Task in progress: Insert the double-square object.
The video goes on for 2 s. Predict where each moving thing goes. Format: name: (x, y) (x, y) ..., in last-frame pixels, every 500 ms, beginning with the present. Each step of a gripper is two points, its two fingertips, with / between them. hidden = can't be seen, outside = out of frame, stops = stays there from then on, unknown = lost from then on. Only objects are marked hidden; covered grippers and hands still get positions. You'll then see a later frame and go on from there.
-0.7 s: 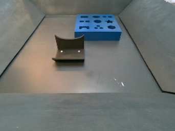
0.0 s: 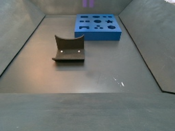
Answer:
purple double-square peg: (88, 1) (86, 6) (85, 13) (83, 17) (83, 20)
robot gripper: outside (79, 4)/(92, 4) (78, 12)/(91, 12) (77, 17)/(88, 17) (77, 20)/(89, 20)

